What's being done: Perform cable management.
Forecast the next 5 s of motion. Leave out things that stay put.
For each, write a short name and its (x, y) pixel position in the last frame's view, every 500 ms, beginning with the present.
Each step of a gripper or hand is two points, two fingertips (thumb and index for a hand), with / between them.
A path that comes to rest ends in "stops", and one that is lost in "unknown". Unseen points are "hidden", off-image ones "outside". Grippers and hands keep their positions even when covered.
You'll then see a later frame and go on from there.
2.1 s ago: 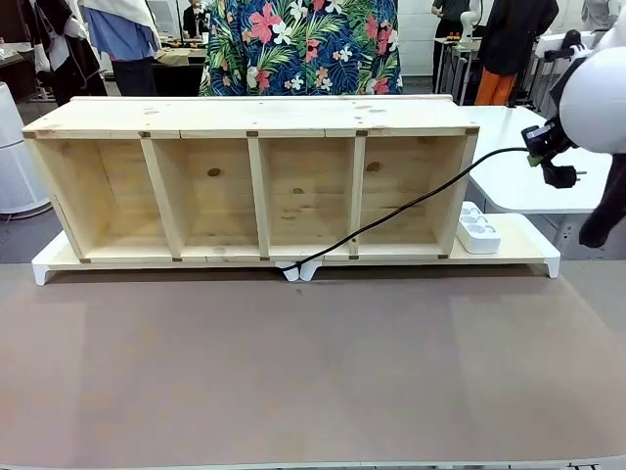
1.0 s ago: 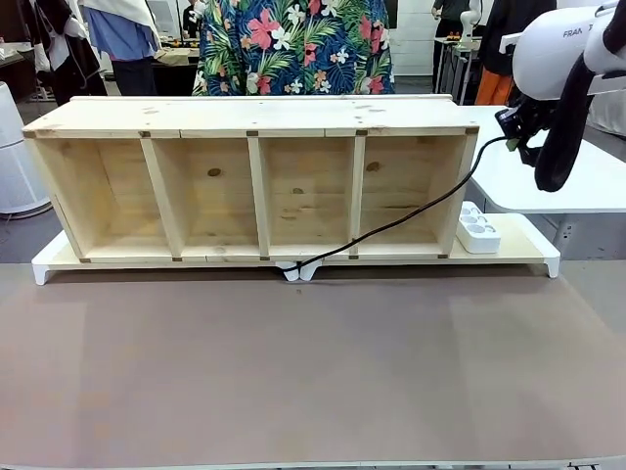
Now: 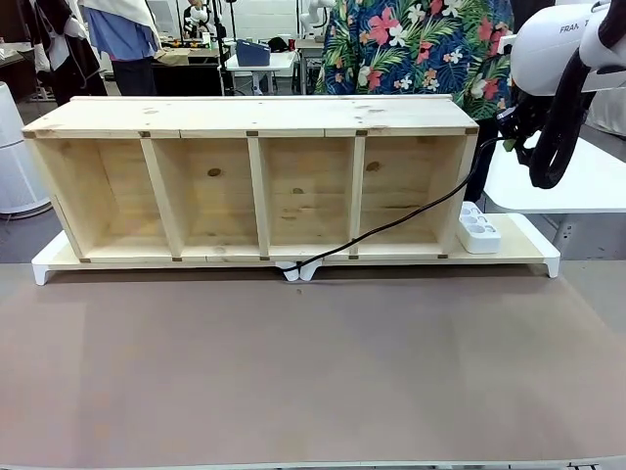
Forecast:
black power cable with plug: (426, 207) (426, 207) (426, 207) (426, 207) (426, 207) (426, 207) (426, 207) (426, 207) (426, 207) (431, 216) (433, 217)
human hand: outside outside outside outside (488, 145)/(498, 151) (480, 147)/(489, 153) (479, 148)/(485, 157) (479, 148)/(485, 158) (478, 150)/(485, 159) (478, 166)/(491, 178) (488, 168)/(505, 173)
robot's right gripper: (515, 149)/(508, 150) (515, 149)/(508, 150) (515, 149)/(508, 150) (515, 149)/(508, 150) (515, 149)/(508, 150) (515, 149)/(508, 150) (515, 149)/(508, 151) (519, 148)/(504, 151) (528, 146)/(499, 152) (537, 141)/(493, 150) (538, 139)/(494, 149)

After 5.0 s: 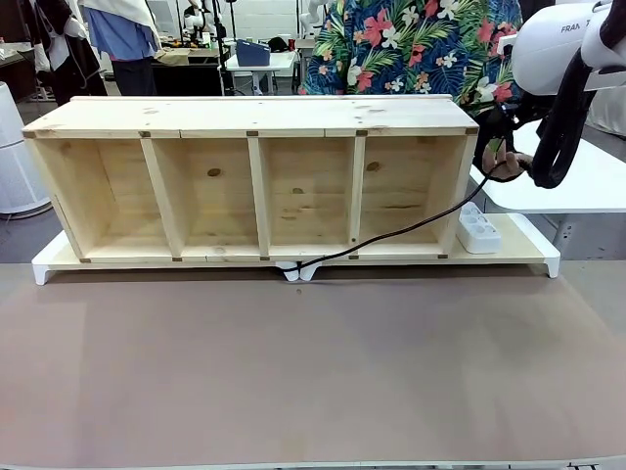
black power cable with plug: (433, 217) (433, 222) (439, 236) (443, 253) (449, 269) (475, 291) (477, 336) (446, 341) (453, 339) stops
human hand: (488, 168)/(505, 173) (488, 172)/(503, 174) (517, 179)/(529, 183) (522, 191)/(533, 195) (538, 205)/(550, 215) (576, 212)/(597, 224) (562, 183)/(574, 183) (472, 177)/(482, 190) (468, 198)/(479, 208) (467, 200)/(475, 211) (469, 203)/(482, 211)

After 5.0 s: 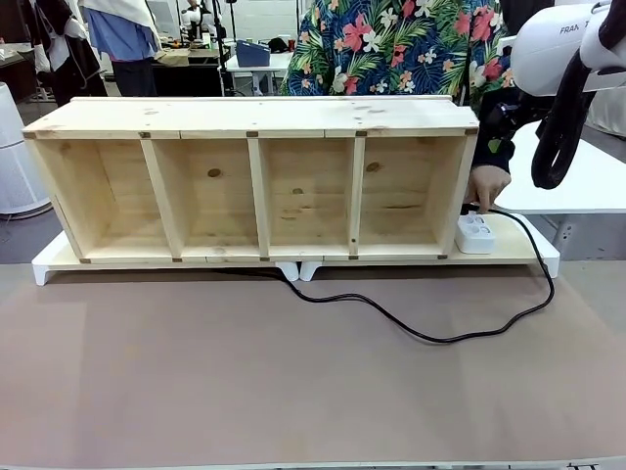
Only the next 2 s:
human hand: (469, 203)/(482, 211) (472, 208)/(483, 211) (470, 212)/(480, 212) (470, 176)/(475, 179) outside

